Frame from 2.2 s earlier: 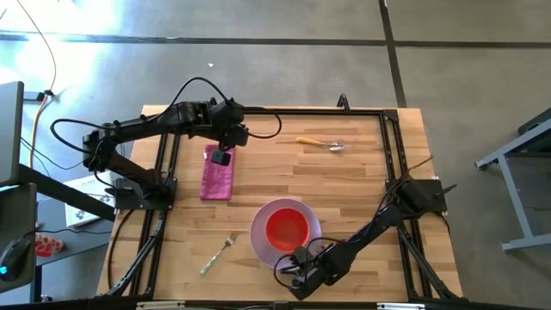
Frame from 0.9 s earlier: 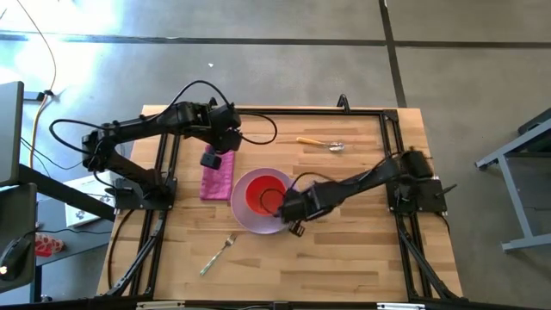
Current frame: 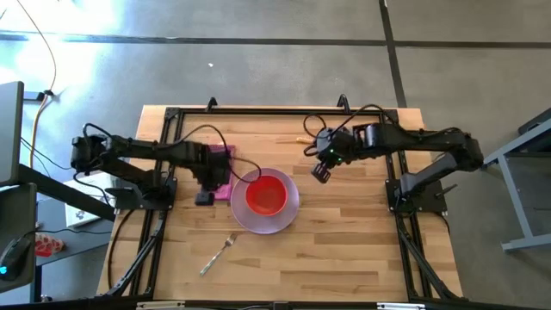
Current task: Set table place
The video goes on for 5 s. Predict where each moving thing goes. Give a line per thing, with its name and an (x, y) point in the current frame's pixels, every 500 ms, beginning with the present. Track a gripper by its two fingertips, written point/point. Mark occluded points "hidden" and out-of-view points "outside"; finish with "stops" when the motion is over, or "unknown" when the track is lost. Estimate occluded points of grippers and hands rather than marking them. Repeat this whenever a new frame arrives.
lavender plate: (264, 201) (264, 201) (276, 200) (284, 200) (284, 200) (284, 200) (283, 197) (280, 193) (279, 189) stops
red bowl: (266, 195) (266, 195) (276, 195) (283, 195) (283, 195) (283, 195) (282, 192) (280, 187) (278, 183) stops
robot's left gripper: (216, 191)/(216, 191) (226, 198)/(226, 198) (244, 201)/(244, 201) (252, 190)/(252, 190) (233, 137)/(233, 137) (221, 117)/(221, 117) stops
robot's right gripper: (317, 158)/(317, 158) (325, 148)/(325, 148) (328, 147)/(328, 147) (333, 152)/(333, 152) (313, 203)/(313, 203) (300, 242)/(300, 242) (304, 231)/(304, 231) (304, 214)/(304, 214) (299, 189)/(299, 189) (287, 180)/(287, 180) (288, 194)/(288, 194)

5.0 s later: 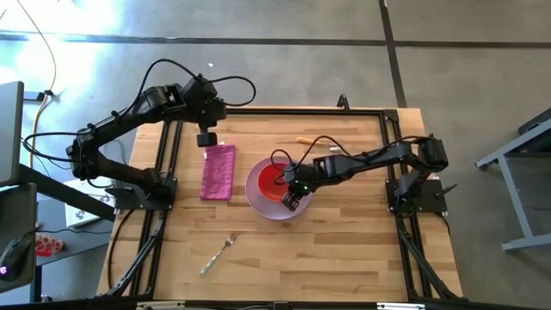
robot's left gripper: (221, 118)/(221, 118) (221, 118)/(221, 118) (212, 131)/(212, 131) (199, 189)/(200, 191) (202, 215)/(207, 223) (210, 245)/(215, 253) (215, 255)/(220, 263) (215, 257)/(221, 265) (205, 247)/(212, 255) (209, 248)/(210, 250) (219, 243)/(220, 243)
robot's right gripper: (288, 194)/(288, 194) (289, 201)/(289, 201) (298, 167)/(298, 167) (313, 145)/(313, 145) (318, 131)/(318, 131) (336, 111)/(336, 111) (338, 110)/(338, 110) (336, 111)/(336, 111) (336, 111)/(336, 111) stops

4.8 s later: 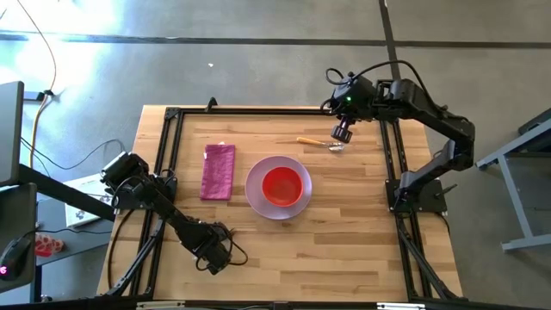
metal fork: hidden hidden (223, 146) (222, 141) (222, 135) (221, 129) (220, 127) (223, 127) (222, 127) (244, 109) hidden
robot's left gripper: (211, 249)/(211, 250) (228, 214)/(228, 214) (225, 148)/(225, 148) (225, 130)/(225, 130) (225, 129)/(225, 130) (224, 129)/(225, 129) (223, 127)/(224, 127) (224, 127)/(224, 128) (224, 127)/(225, 127) (225, 124)/(230, 131) (220, 121)/(229, 134)
robot's right gripper: (335, 112)/(335, 112) (327, 110)/(327, 110) (288, 116)/(288, 116) (253, 124)/(253, 124) (232, 132)/(233, 125) (227, 133)/(229, 126) (225, 127)/(227, 119) (226, 125)/(228, 117) (225, 121)/(226, 121) (240, 108)/(240, 108) (306, 134)/(306, 134)

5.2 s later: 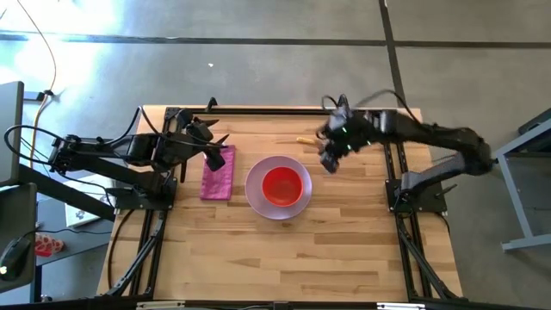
metal fork: hidden (326, 194) (333, 199) (337, 191) (337, 188) (336, 181) (325, 185) (325, 188) (325, 190) stops
robot's right gripper: (319, 153)/(319, 153) (324, 190)/(324, 190) (330, 194)/(330, 194) (332, 188)/(332, 188) (333, 182)/(333, 182) (333, 175)/(333, 175) (324, 180)/(324, 180) (325, 183)/(325, 183) (323, 186)/(325, 186) (324, 184)/(328, 185) (331, 177)/(336, 176)

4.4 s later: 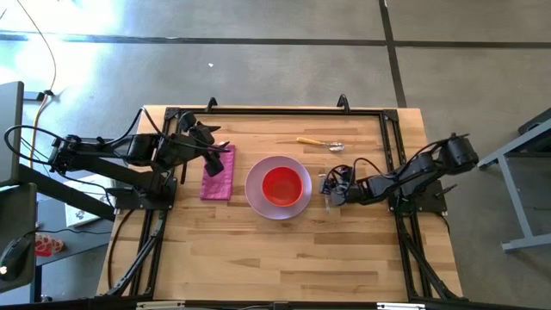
spoon with wooden handle: (320, 144) (320, 144) (320, 144) (320, 143) (319, 141) (318, 139) (316, 138) (317, 136) (317, 135) (315, 135) (312, 135)
robot's right gripper: (322, 184)/(326, 185) (331, 180)/(336, 180) (338, 155)/(343, 154) (341, 150)/(345, 150) (343, 146)/(347, 147) (334, 149)/(338, 150) (331, 148)/(335, 148) (329, 144)/(333, 144) (334, 151)/(338, 151) (333, 149)/(337, 149) (326, 147)/(330, 148)

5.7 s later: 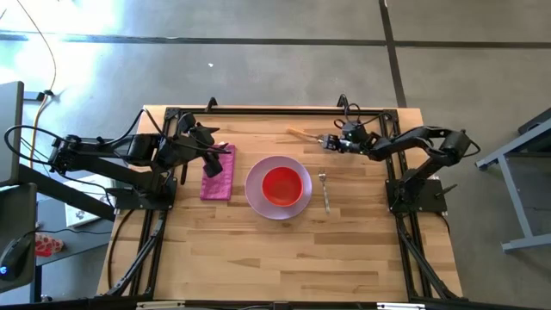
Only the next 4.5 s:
spoon with wooden handle: (308, 135) (290, 129) (293, 137) (288, 137) (284, 138) (282, 136) (278, 137) (271, 141) (261, 184) hidden
robot's left gripper: (220, 130)/(228, 143) (234, 143)/(237, 157) (250, 129)/(250, 144) (271, 127)/(270, 142) (267, 130)/(267, 144) (268, 135)/(268, 143) (266, 139)/(266, 140) (250, 149)/(250, 150) (251, 184)/(251, 185) (249, 176)/(249, 177)
robot's right gripper: (326, 143)/(326, 143) (312, 136)/(312, 136) (319, 137)/(319, 137) (313, 136)/(313, 136) (309, 135)/(309, 135) (308, 134)/(308, 134) (307, 138)/(308, 138) (340, 128)/(346, 124) (344, 118)/(350, 113) (344, 121)/(350, 115)

